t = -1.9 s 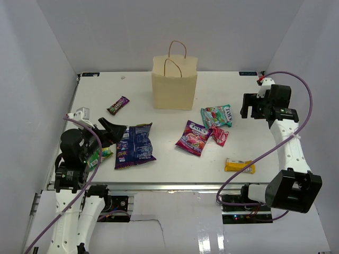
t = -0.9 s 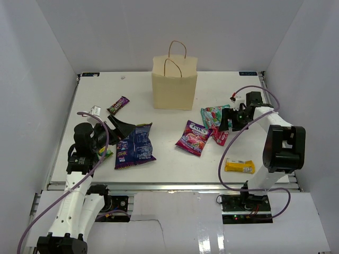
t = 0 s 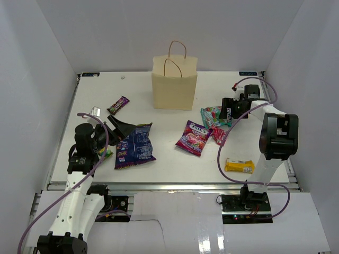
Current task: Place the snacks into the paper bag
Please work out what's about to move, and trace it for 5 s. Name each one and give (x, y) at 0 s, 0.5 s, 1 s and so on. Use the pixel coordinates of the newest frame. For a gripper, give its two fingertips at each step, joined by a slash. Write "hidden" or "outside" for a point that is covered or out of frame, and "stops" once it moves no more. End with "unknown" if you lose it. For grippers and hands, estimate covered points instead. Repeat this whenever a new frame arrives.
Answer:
teal candy bag: (216, 116) (216, 116) (216, 116) (216, 87) (191, 50) (180, 58) hidden hidden hidden hidden hidden
small brown and purple candy packet: (118, 105) (118, 105) (118, 105) (118, 105) (118, 105) (118, 105) (118, 105) (118, 105) (118, 105) (121, 100) (124, 74)
robot's left gripper: (125, 132)/(135, 126) (126, 132)/(135, 126) (126, 132)/(136, 125) (128, 131)/(137, 125) (129, 130)/(137, 125) (129, 131)/(137, 125) (121, 119)/(132, 109) (110, 106)/(123, 105) (112, 104)/(124, 106) (119, 106)/(121, 106) (119, 85)/(119, 85)
robot's right gripper: (220, 118)/(234, 118) (220, 118)/(230, 118) (223, 115)/(225, 115) (226, 88)/(228, 88) (205, 43)/(207, 42) (191, 56)/(193, 54) (195, 67)/(206, 55) (207, 131)/(213, 121) (208, 132)/(213, 122) (208, 131)/(213, 121) (208, 129)/(214, 120)

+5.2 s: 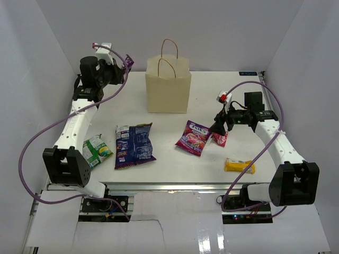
small brown and purple candy packet: (125, 66) (159, 47) hidden hidden hidden hidden hidden hidden hidden hidden hidden
purple Fox's candy bag: (194, 138) (194, 138) (194, 138) (194, 138) (193, 137) (192, 136) (191, 135) (190, 133) (192, 123) (198, 117) (203, 128)
robot's left gripper: (123, 72)/(123, 72) (157, 52)/(157, 52) (156, 57)/(166, 60) (125, 76)/(143, 79) (117, 127)/(131, 123) (118, 131)/(131, 124) (124, 134)/(135, 127) (145, 138)/(154, 132) (150, 138)/(158, 133) stops
robot's right gripper: (208, 129)/(214, 120) (208, 129)/(214, 119) (207, 132)/(212, 124) (199, 142)/(210, 143) (195, 139)/(205, 142) (199, 136)/(202, 137) (199, 134)/(199, 134) (196, 128)/(196, 128) (198, 117)/(198, 117) (201, 110)/(201, 110) (202, 122)/(202, 122)

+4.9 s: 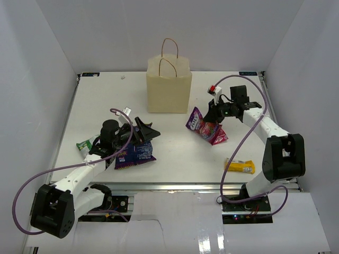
purple Fox's candy bag: (204, 126) (199, 139) (197, 143) (197, 142) (195, 109) (187, 47) (171, 67) (171, 85) stops
green and yellow candy bag: (96, 152) (96, 152) (96, 152) (96, 152) (96, 152) (96, 152) (96, 152) (96, 152) (96, 152) (96, 152) (99, 142)
robot's left gripper: (152, 138)/(160, 133) (152, 141)/(160, 136) (153, 143)/(160, 138) (153, 144)/(161, 138) (142, 135)/(152, 131) (129, 139)/(142, 134) (122, 141)/(135, 133) (104, 144)/(117, 133) (96, 148)/(109, 138) (94, 150)/(106, 144) (100, 143)/(100, 143)
robot's right gripper: (203, 120)/(203, 120) (203, 129)/(203, 129) (198, 142)/(204, 135) (199, 142)/(200, 141) (202, 105)/(202, 104) (196, 38)/(196, 37) (175, 62)/(180, 55) (198, 72)/(207, 59) (206, 140)/(211, 129) (206, 138)/(211, 127) (207, 137)/(213, 126)

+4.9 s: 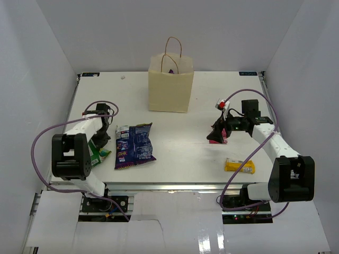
green and yellow candy bag: (95, 152) (109, 118) (142, 123) (160, 137) (164, 144) (165, 146) (166, 146) (165, 145) (166, 114) (175, 52) (175, 41)
robot's left gripper: (98, 149)/(99, 149) (111, 119)/(111, 119) (139, 119)/(139, 119) (158, 139)/(158, 139) (163, 144)/(163, 144) (164, 144)/(164, 144) (165, 144)/(165, 144) (163, 139)/(167, 139) (144, 126)/(153, 128) (137, 134)/(148, 132) (134, 136)/(145, 134)
robot's right gripper: (207, 137)/(212, 126) (206, 138)/(207, 124) (189, 138)/(182, 118) (171, 131)/(159, 115) (174, 141)/(159, 130) (173, 145)/(159, 135) (168, 141)/(162, 137) (169, 138)/(166, 135) (175, 120)/(175, 119) (191, 33)/(191, 33) (183, 45)/(183, 44)

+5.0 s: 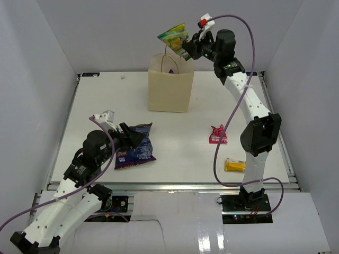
small red snack packet: (218, 135) (218, 135) (218, 135) (218, 135) (217, 131) (210, 108) (193, 67) (178, 53) (176, 72) (175, 81) (175, 81)
robot's left gripper: (134, 136)/(145, 134) (136, 138)/(146, 135) (134, 138)/(145, 136) (132, 143)/(145, 138) (134, 146)/(145, 140) (134, 147)/(146, 140) (136, 145)/(148, 140) (138, 144)/(149, 138) (149, 146)/(160, 141) (172, 153)/(183, 151) (178, 158)/(190, 157)
robot's right gripper: (183, 45)/(183, 44) (177, 69)/(184, 64) (202, 66)/(214, 57) (215, 135)/(230, 133) (213, 134)/(224, 133) (213, 127)/(213, 127) (203, 43)/(203, 43) (177, 55)/(177, 55) (187, 74)/(197, 65) (226, 157)/(232, 146) (233, 173)/(234, 160)

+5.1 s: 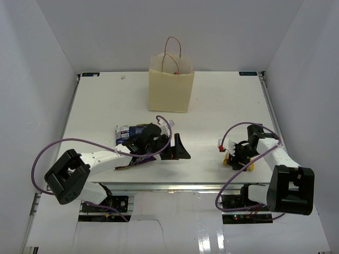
yellow snack bar: (239, 163) (234, 162) (219, 159) (211, 157) (211, 156) (190, 140) (181, 72) (158, 39) (166, 64) (165, 70) (165, 70)
robot's left gripper: (179, 158)/(190, 157) (185, 157)/(195, 155) (198, 155)/(207, 151) (201, 155)/(205, 153) (204, 154)/(204, 154) (186, 144)/(186, 144) (175, 76)/(175, 76) (155, 44)/(155, 44) (156, 58)/(161, 56) (139, 59)/(151, 57) (106, 127)/(120, 123)
robot's right gripper: (233, 169)/(234, 158) (229, 162)/(230, 159) (212, 157)/(212, 155) (205, 154)/(205, 151) (205, 156)/(205, 148) (206, 140)/(210, 124) (209, 141)/(214, 127) (208, 145)/(213, 130) (208, 145)/(212, 131) (187, 151)/(189, 138) (148, 147)/(158, 141)

